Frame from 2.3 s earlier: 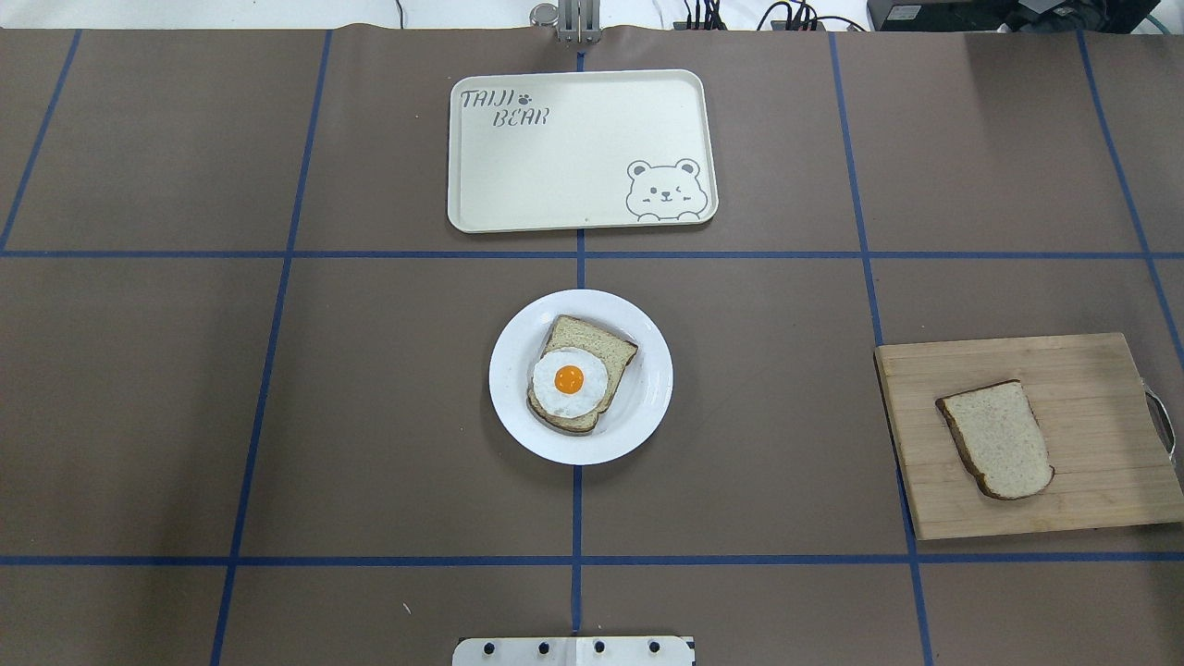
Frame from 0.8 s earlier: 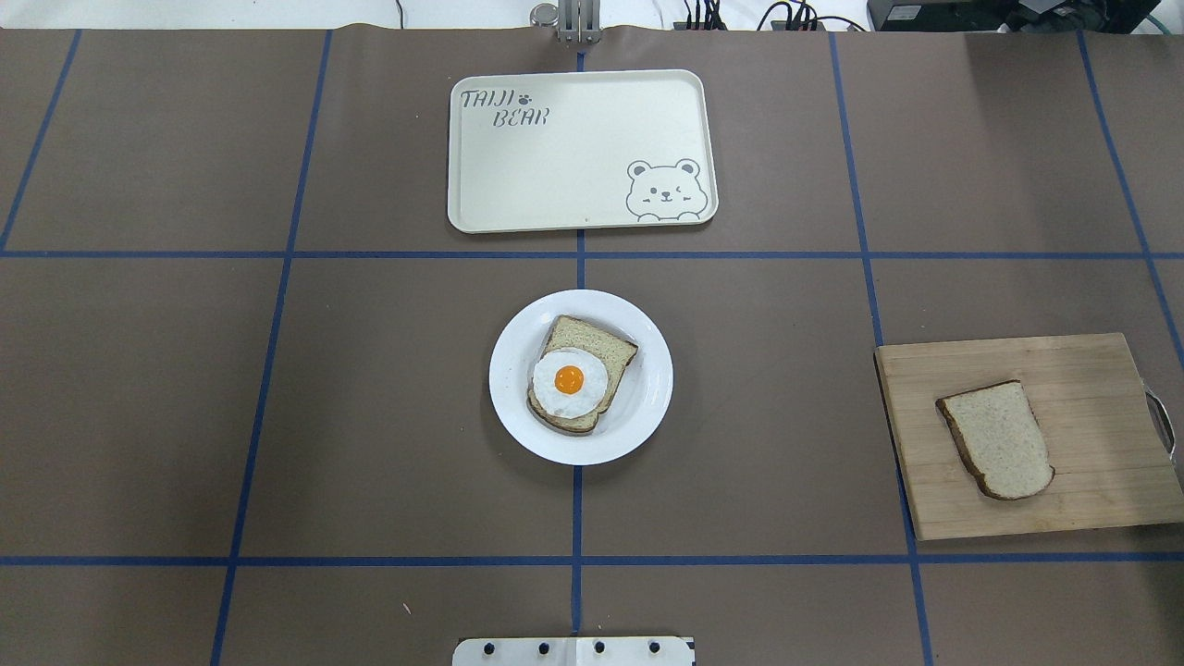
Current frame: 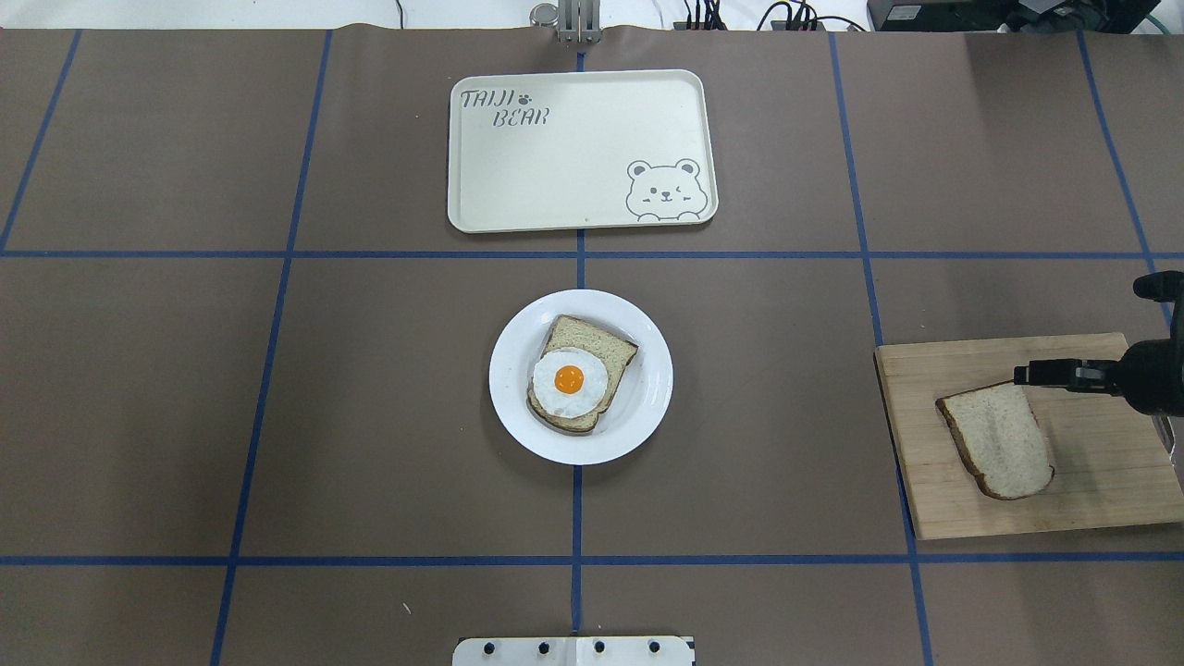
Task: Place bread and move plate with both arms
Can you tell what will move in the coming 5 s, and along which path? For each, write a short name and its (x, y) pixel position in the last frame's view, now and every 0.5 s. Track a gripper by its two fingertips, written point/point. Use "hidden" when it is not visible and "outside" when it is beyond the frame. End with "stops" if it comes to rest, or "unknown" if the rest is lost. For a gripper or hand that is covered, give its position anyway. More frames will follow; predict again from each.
plain bread slice: (995, 438) (995, 438) (995, 438) (993, 440) (991, 440) (977, 427) (932, 391) (843, 340) (737, 308) (661, 333) (585, 357)
robot's right gripper: (1016, 371)/(1070, 377) (1020, 408)/(1054, 410) (1016, 421)/(1047, 422) (1018, 429)/(1037, 429) (1027, 432)/(1029, 432) (1025, 418)/(1026, 418) (989, 389)/(990, 390) (890, 324)/(891, 324) (712, 299)/(713, 300) (618, 351)/(620, 351) (603, 369)/(605, 370)

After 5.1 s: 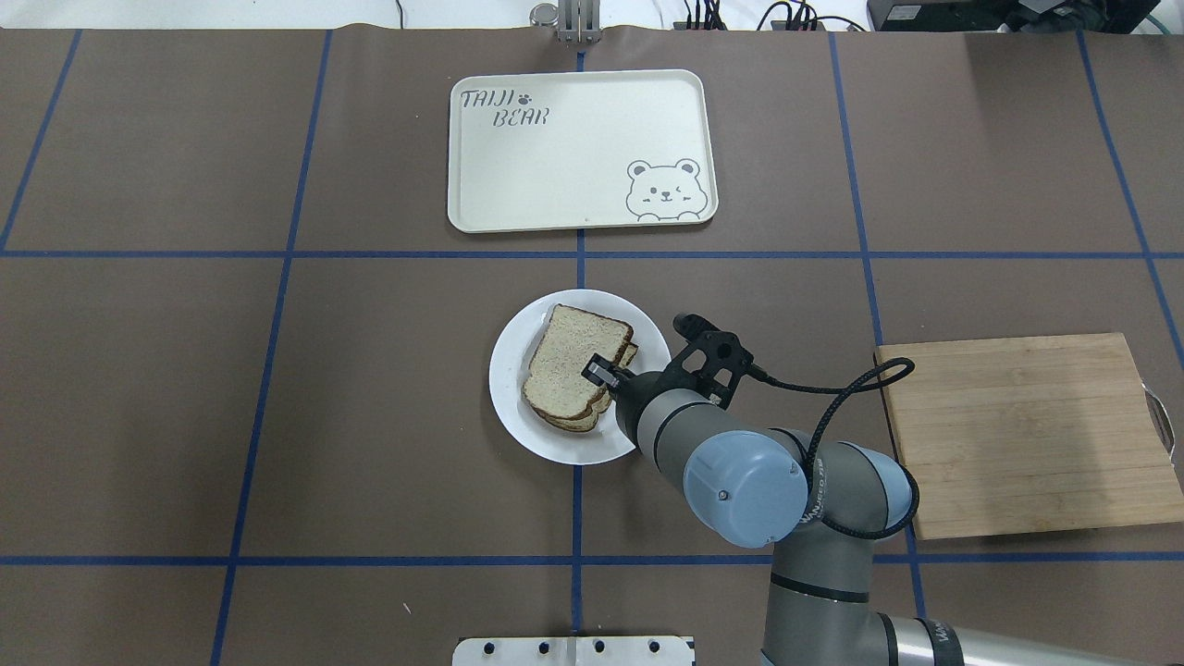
robot's left gripper: outside outside outside outside outside (191, 258)/(238, 254) (376, 311)/(423, 293) (443, 343)/(483, 324) (487, 365)/(508, 357) (483, 371)/(503, 363) (490, 381)/(510, 374)
robot's right gripper: (604, 371)/(606, 372) (613, 339)/(642, 354) (731, 245)/(800, 264) (942, 223)/(1014, 221) outside outside outside outside stops

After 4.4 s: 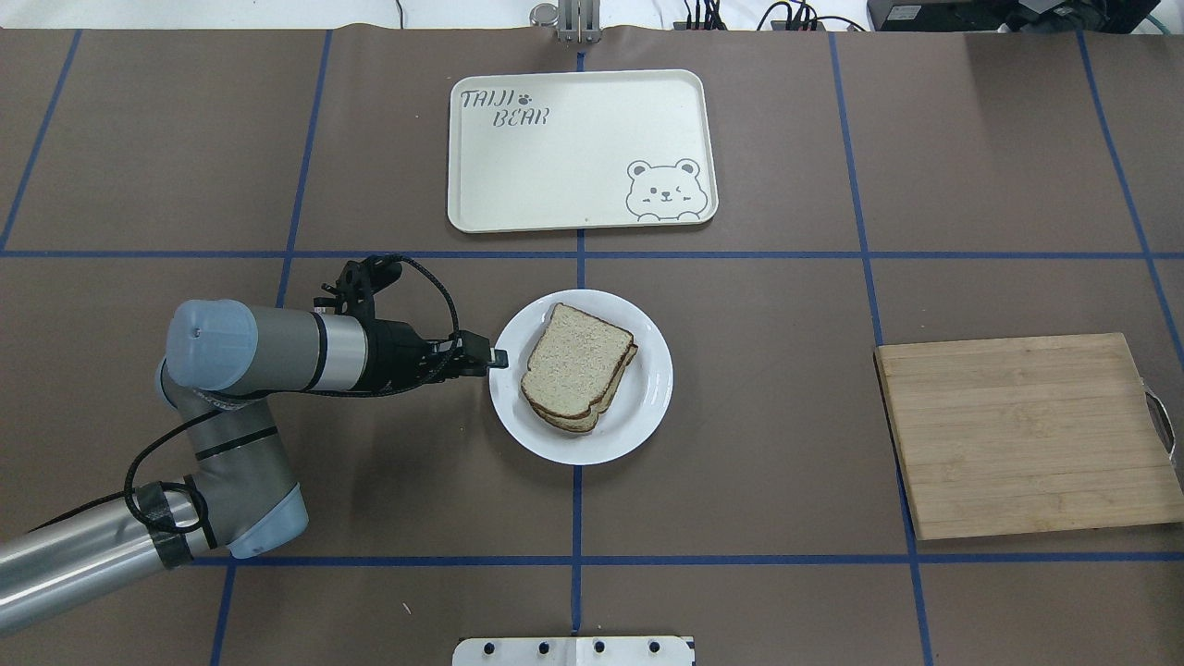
plain bread slice: (577, 361) (577, 361) (577, 361) (588, 336) (601, 303) (608, 260) (590, 181) (572, 101) (585, 122) stops
white round plate: (581, 376) (581, 376) (581, 376) (591, 351) (605, 318) (613, 275) (596, 195) (580, 114) (590, 137) stops
bread slice with fried egg: (579, 376) (579, 376) (579, 376) (588, 353) (601, 322) (607, 281) (593, 202) (578, 123) (588, 144) stops
robot's left gripper: (485, 369)/(505, 361) (486, 377)/(506, 369) (501, 394)/(520, 387) (517, 398)/(524, 396) (545, 385)/(548, 384) (544, 297)/(545, 294) (524, 183)/(525, 180) (542, 153)/(543, 150) (536, 189)/(551, 171) (419, 218)/(476, 194) (213, 182)/(296, 198)

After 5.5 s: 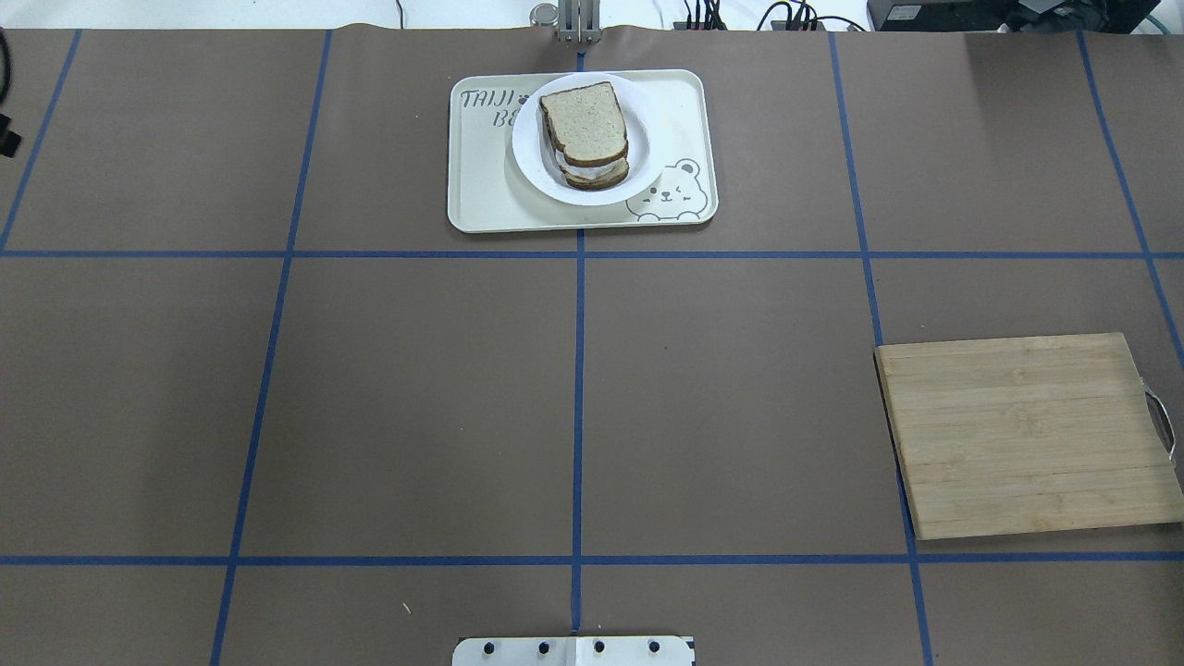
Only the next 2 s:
robot's left gripper: outside/(1, 145) outside outside outside outside

